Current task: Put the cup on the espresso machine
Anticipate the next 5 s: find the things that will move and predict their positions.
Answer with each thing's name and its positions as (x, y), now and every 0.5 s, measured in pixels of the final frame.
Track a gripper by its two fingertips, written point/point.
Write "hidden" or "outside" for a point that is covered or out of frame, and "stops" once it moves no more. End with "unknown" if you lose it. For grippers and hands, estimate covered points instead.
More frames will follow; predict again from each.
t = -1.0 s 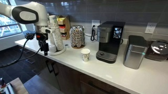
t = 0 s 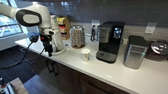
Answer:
gripper: (51, 56)/(47, 52) (63, 60)/(58, 55) (71, 61)/(66, 57) (75, 59)/(70, 55) (76, 58)/(71, 53) (79, 56)/(73, 52) (80, 55)/(73, 51) (80, 55)/(74, 51) (80, 55)/(74, 51) (83, 56)/(77, 53) (85, 55)/(79, 51)

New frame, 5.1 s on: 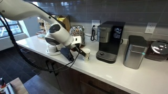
patterned paper cup: (86, 55) (86, 55) (88, 54) (91, 53) (94, 51) (97, 50) (100, 50) (102, 50) stops
gripper: (85, 56)/(79, 52) (87, 58)/(81, 54) (89, 58)/(85, 54) (93, 55)/(90, 53) (94, 53)/(92, 52) (97, 52)/(96, 51) (101, 51)/(99, 50) (104, 51)/(101, 50) (104, 53)/(98, 50) (101, 55)/(95, 52) (93, 56)/(87, 53)

